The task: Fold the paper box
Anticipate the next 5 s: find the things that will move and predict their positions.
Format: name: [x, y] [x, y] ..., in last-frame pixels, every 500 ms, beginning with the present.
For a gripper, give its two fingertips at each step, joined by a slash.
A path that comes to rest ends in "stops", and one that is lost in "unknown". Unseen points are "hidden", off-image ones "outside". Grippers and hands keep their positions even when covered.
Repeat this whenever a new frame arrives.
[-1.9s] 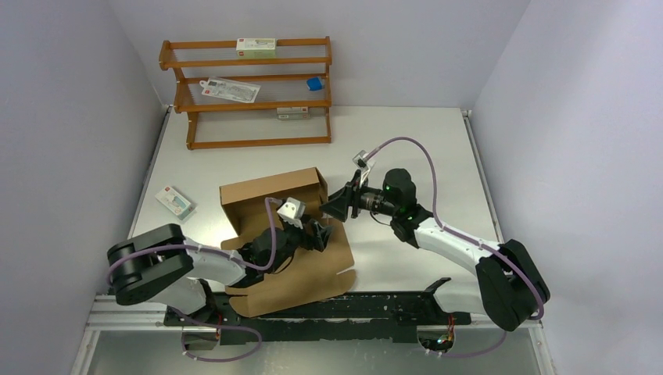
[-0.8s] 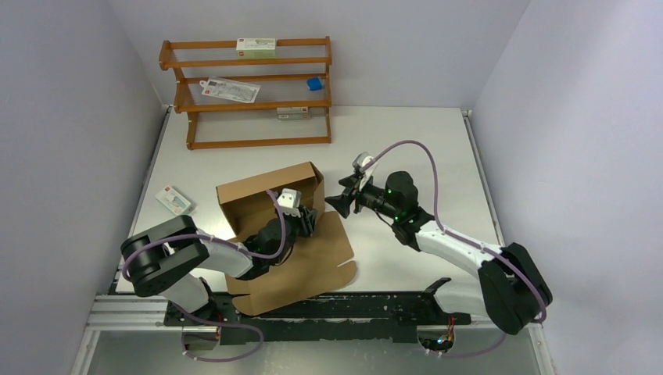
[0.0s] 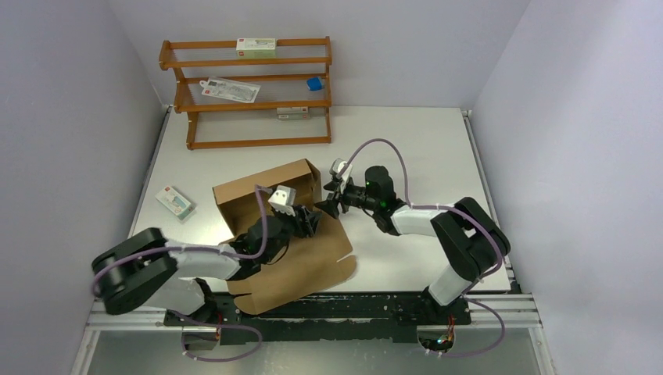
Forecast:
brown cardboard box: [284, 232] [284, 232] [284, 232] [283, 232] [283, 233] [284, 234] [289, 236] [300, 239] [306, 239] stops
robot's left gripper: [307, 206]/[321, 210] [299, 174]/[321, 182] [266, 147]/[290, 147] [282, 156]/[301, 158] [291, 159]/[306, 161] [295, 163]/[310, 165] [302, 166]/[316, 168] [302, 167]/[318, 169] [310, 173]/[323, 174] stops
robot's right gripper: [314, 204]/[322, 187] [311, 203]/[318, 186] [309, 200]/[316, 183] [304, 200]/[310, 184] [301, 194]/[306, 183] [296, 187]/[300, 181] [304, 182]/[306, 181] [314, 179]/[315, 178] [315, 183]/[320, 179] [318, 177]/[320, 176] [318, 177]/[321, 175]

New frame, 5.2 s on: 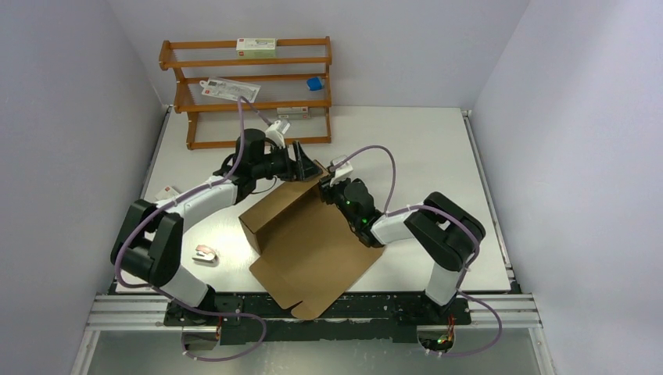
brown cardboard box: [309, 236] [309, 236] [309, 236] [309, 236] [309, 236] [312, 229] [302, 211] [294, 209] [301, 213] stops
robot's left gripper: [307, 171]/[322, 171] [283, 147]/[307, 150] [290, 164]/[317, 177] [294, 173]/[315, 189] [297, 178]/[304, 186] [289, 172]/[291, 174] [258, 160]/[258, 161] [254, 196]/[254, 196] [264, 216]/[266, 215] [253, 206]/[271, 196] [220, 173]/[249, 171]
robot's right gripper: [317, 178]/[327, 173] [328, 185]/[350, 176] [365, 177]/[390, 178] [369, 177]/[393, 179] [369, 177]/[393, 178] [369, 173]/[393, 173] [374, 157]/[399, 151] [380, 165]/[407, 158] [368, 170]/[392, 160] [339, 162]/[360, 146] [292, 179]/[312, 157]

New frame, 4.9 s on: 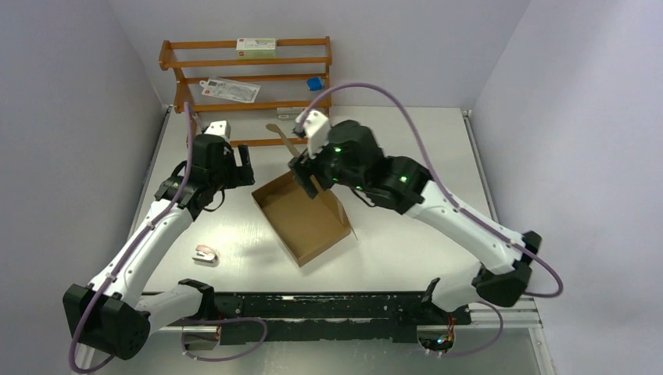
brown cardboard box: [306, 210] [307, 207] [309, 202] [316, 189] stops
robot's left gripper: [223, 175]/[251, 171] [211, 174]/[241, 172] [210, 174]/[240, 172] [209, 173]/[240, 174] [222, 156]/[250, 161] [233, 142]/[259, 156] [245, 143]/[265, 157] [248, 145]/[258, 153] [260, 151]/[263, 154] [268, 155]/[270, 156] [274, 158]/[275, 159]
robot's right gripper: [296, 177]/[315, 155] [301, 173]/[313, 158] [308, 166]/[308, 166] [316, 145]/[316, 144] [326, 155]/[333, 135] [360, 162]/[380, 142] [366, 161]/[381, 146] [366, 164]/[373, 157] [366, 161]/[367, 160] stops

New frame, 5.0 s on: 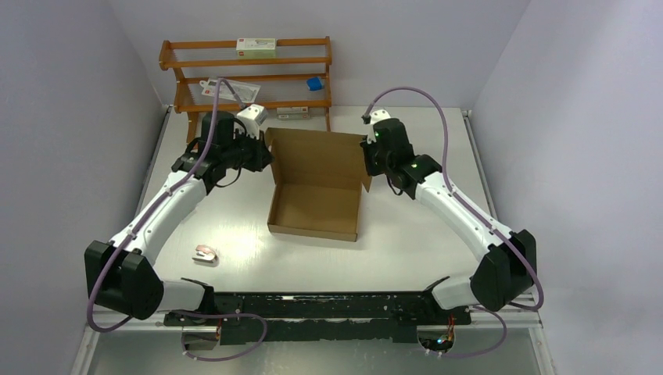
brown cardboard box: [317, 184] [322, 184] [322, 183] [318, 196] [317, 219] [316, 224] [316, 228] [316, 231] [317, 235] [320, 227] [322, 217]
robot's left gripper: [274, 158]/[275, 159] [281, 162]/[281, 162] [280, 168]/[281, 168] [278, 190]/[282, 191] [263, 199]/[278, 204] [241, 192]/[264, 197] [242, 172]/[265, 175] [263, 205]/[278, 208] [265, 234]/[280, 234] [274, 229]/[284, 228] [270, 204]/[287, 202]
robot's right gripper: [365, 161]/[366, 161] [368, 155]/[368, 155] [364, 163]/[365, 163] [354, 184]/[366, 184] [346, 197]/[368, 194] [355, 200]/[381, 195] [350, 170]/[378, 167] [346, 206]/[372, 201] [345, 230]/[368, 227] [344, 223]/[366, 220] [349, 205]/[373, 200]

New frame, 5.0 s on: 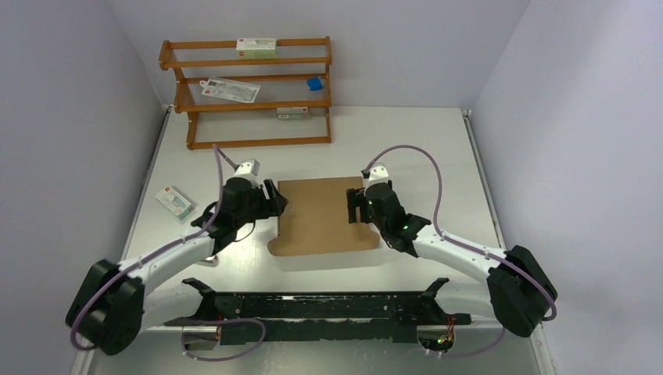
brown cardboard box: [322, 216] [322, 216] [322, 216] [322, 216] [321, 216] [316, 216] [306, 206] [309, 184] stops
robot's left gripper: [269, 201]/[287, 200] [255, 198]/[278, 194] [259, 208]/[282, 204] [263, 211]/[286, 208] [260, 207]/[283, 203] [245, 178]/[271, 176] [227, 155]/[259, 156] [217, 154]/[247, 154] [221, 160]/[250, 162] [230, 160]/[257, 165] [236, 147]/[261, 153]
robot's right gripper: [349, 205]/[372, 199] [328, 221]/[349, 204] [311, 260]/[322, 232] [317, 256]/[321, 232] [320, 239]/[321, 232] [316, 230]/[316, 230] [307, 203]/[307, 203] [308, 175]/[308, 175] [306, 169]/[306, 166] [315, 172]/[321, 148] [345, 156]/[363, 140]

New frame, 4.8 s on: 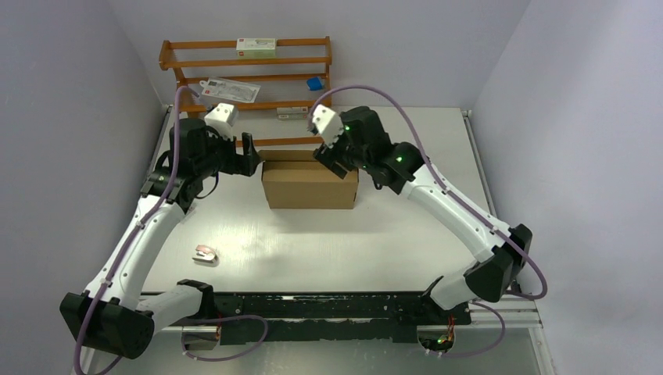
robot's left gripper: [233, 151]/[260, 157] [240, 151]/[262, 157] [247, 155]/[263, 160] [257, 159]/[260, 159] [261, 162]/[262, 162] [269, 164]/[270, 164] stops
robot's right gripper: [331, 160]/[346, 137] [357, 158]/[374, 148] [362, 160]/[367, 157] [361, 160]/[362, 160] stops

